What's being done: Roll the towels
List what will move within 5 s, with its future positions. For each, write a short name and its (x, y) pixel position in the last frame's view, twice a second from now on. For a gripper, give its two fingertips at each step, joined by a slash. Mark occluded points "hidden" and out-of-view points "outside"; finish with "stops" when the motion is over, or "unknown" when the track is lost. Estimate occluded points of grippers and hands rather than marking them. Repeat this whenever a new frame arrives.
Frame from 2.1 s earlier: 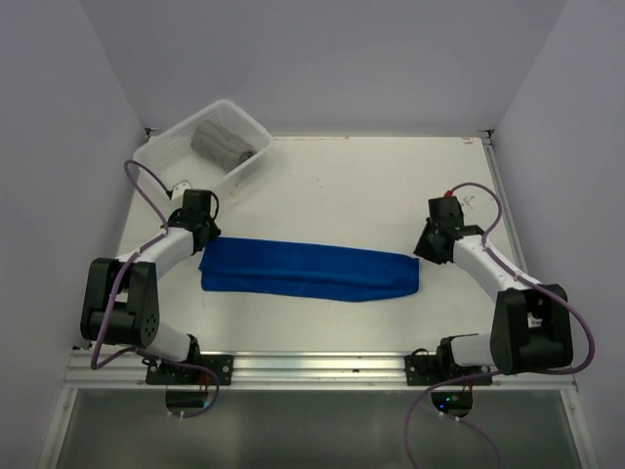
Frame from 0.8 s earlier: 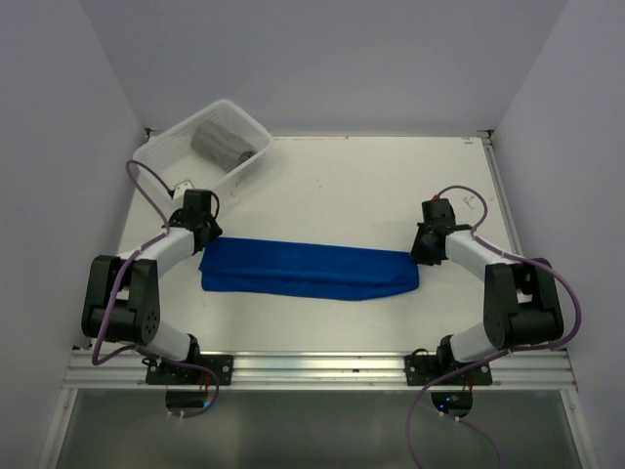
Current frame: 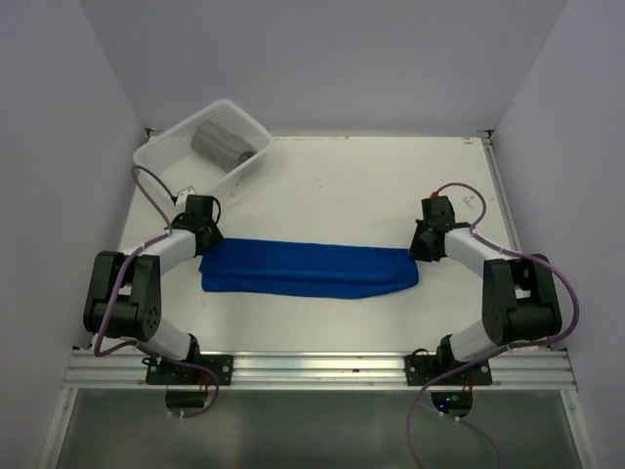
blue towel: (309, 269) (309, 268) (309, 258) (310, 249) (311, 242) (313, 240) (313, 259) (311, 266) (311, 256) (311, 245) (312, 238)
robot's left gripper: (204, 243)/(214, 238) (203, 243)/(213, 238) (209, 237)/(209, 237) (203, 228)/(203, 228) (196, 217)/(196, 217) (189, 218)/(189, 218) (189, 235)/(189, 235) (197, 244)/(197, 244) (203, 229)/(203, 229) (206, 219)/(206, 219) (197, 209)/(197, 209)
robot's right gripper: (413, 257)/(414, 257) (413, 256)/(414, 256) (413, 255)/(413, 256) (419, 242)/(419, 242) (426, 229)/(426, 229) (432, 231)/(432, 231) (431, 253)/(431, 253) (425, 257)/(426, 257) (420, 244)/(420, 244) (417, 232)/(417, 232) (425, 223)/(426, 223)

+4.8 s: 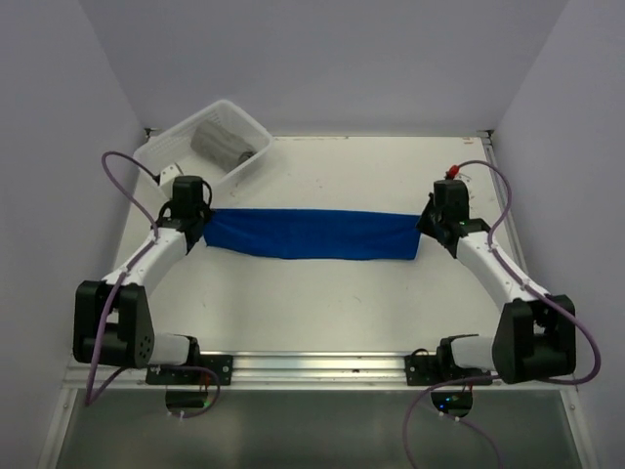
blue towel: (312, 234) (312, 246) (312, 256) (311, 254) (311, 252) (311, 242) (312, 231) (313, 234) (311, 250) (315, 232) (316, 226)
robot's left gripper: (201, 211)/(201, 211) (188, 213)/(188, 213) (185, 235)/(185, 235) (190, 244)/(190, 244) (200, 225)/(200, 225) (206, 212)/(206, 212) (205, 205)/(205, 205) (187, 213)/(187, 213) (191, 220)/(191, 220) (215, 197)/(216, 197) (210, 199)/(222, 192)
robot's right gripper: (422, 223)/(423, 223) (432, 224)/(432, 224) (435, 250)/(436, 250) (427, 258)/(428, 259) (421, 238)/(421, 238) (417, 226)/(417, 227) (419, 219)/(419, 219) (431, 225)/(431, 225) (427, 243)/(427, 243) (422, 218)/(422, 218) (422, 211)/(438, 218)

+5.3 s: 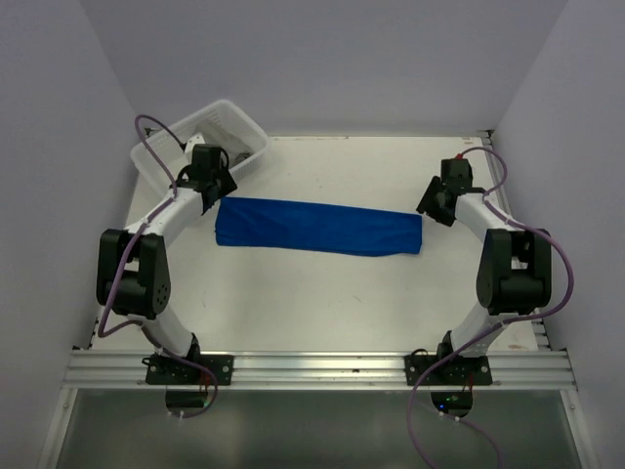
blue towel: (316, 226) (316, 226) (316, 226) (341, 228) (365, 231) (364, 227) (343, 226) (334, 227) stops
robot's left gripper: (215, 191)/(230, 184) (217, 181)/(234, 174) (209, 192)/(230, 187) (204, 190)/(226, 185) (208, 188)/(230, 183) (209, 187)/(232, 182) (211, 187)/(233, 182) (212, 188)/(234, 183) (214, 190)/(235, 185) (216, 191)/(237, 186) (220, 193)/(241, 189)
robot's right gripper: (422, 212)/(437, 219) (417, 229)/(428, 234) (414, 231)/(422, 235) (422, 235)/(423, 236) (465, 210)/(466, 210) (411, 174)/(412, 174) (333, 185)/(334, 184) (318, 194)/(319, 194) (306, 198)/(307, 198) (285, 218)/(295, 217) (320, 212)/(325, 213)

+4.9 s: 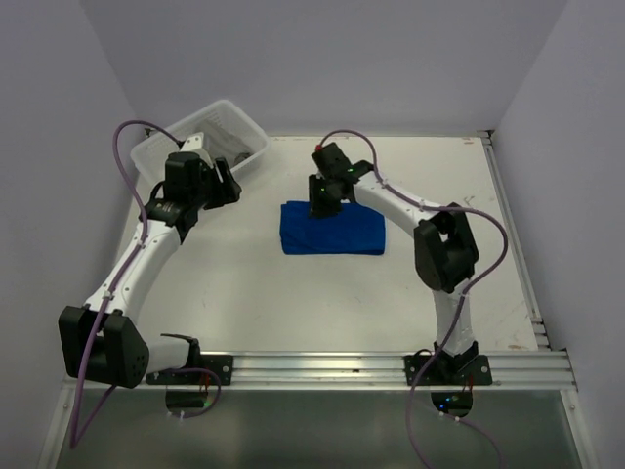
blue towel: (332, 229) (332, 229) (332, 229) (329, 231) (320, 238) (314, 243) (312, 246) (314, 252) stops
robot's left gripper: (219, 193)/(240, 188) (279, 191)/(296, 191) (309, 215)/(324, 216) (298, 233)/(312, 234) (289, 245)/(303, 246) (283, 253)/(298, 254) (279, 255)/(294, 257) (269, 258)/(286, 260) (267, 266)/(282, 267) (262, 283)/(273, 283) (284, 207)/(302, 206)
robot's right gripper: (310, 216)/(316, 216) (368, 222)/(372, 224) (379, 232)/(381, 233) (382, 234)/(387, 236) (372, 233)/(382, 238) (359, 241)/(369, 245) (358, 245)/(362, 246) (364, 265)/(365, 265) stops

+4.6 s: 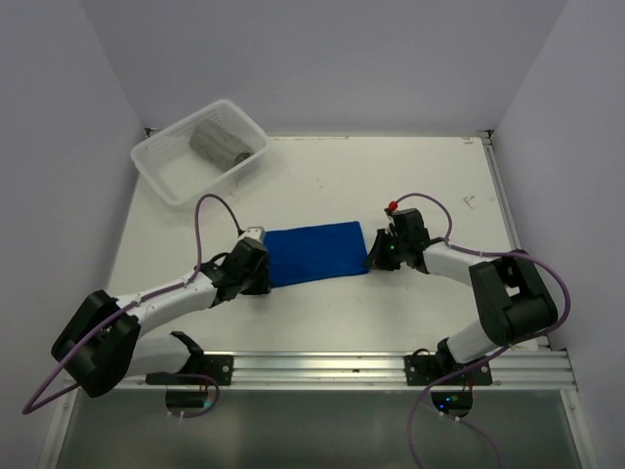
robot's left gripper: (260, 284)/(271, 284) (306, 191)/(323, 191) (355, 222)/(371, 224) (353, 227)/(368, 229) (352, 229)/(366, 231) (353, 231)/(358, 232) (356, 232)/(359, 233) (360, 233)/(362, 233) (360, 231)/(361, 231) (352, 223)/(353, 223) (343, 226)/(345, 226)
robot's right gripper: (364, 265)/(364, 265) (364, 264)/(364, 265) (364, 264)/(365, 264) (364, 264)/(364, 264) (363, 263)/(363, 263) (362, 263)/(363, 263) (363, 267)/(363, 267) (363, 271)/(364, 271) (365, 266)/(366, 266) (357, 260)/(357, 260) (348, 263)/(348, 263)

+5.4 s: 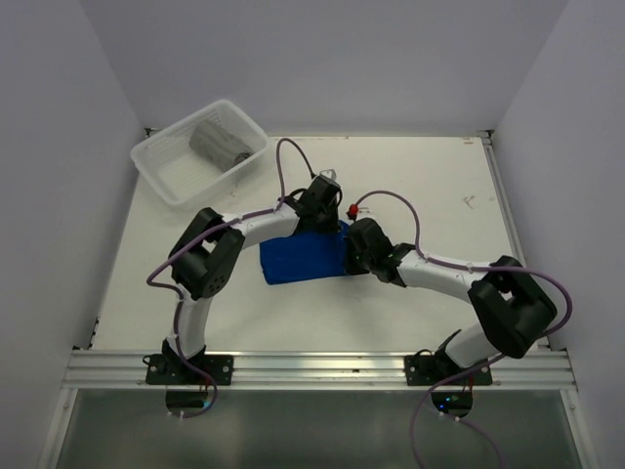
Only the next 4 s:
robot's left gripper: (338, 228)/(339, 228) (337, 228)/(338, 228) (336, 228)/(337, 228) (336, 228)/(337, 228) (335, 229)/(336, 229) (334, 229)/(334, 229) (324, 226)/(333, 225) (329, 212)/(339, 210) (333, 226)/(343, 225)
robot's right gripper: (343, 265)/(344, 264) (338, 263)/(341, 262) (337, 253)/(347, 253) (347, 251)/(360, 255) (340, 259)/(353, 263) (346, 262)/(348, 262) stops

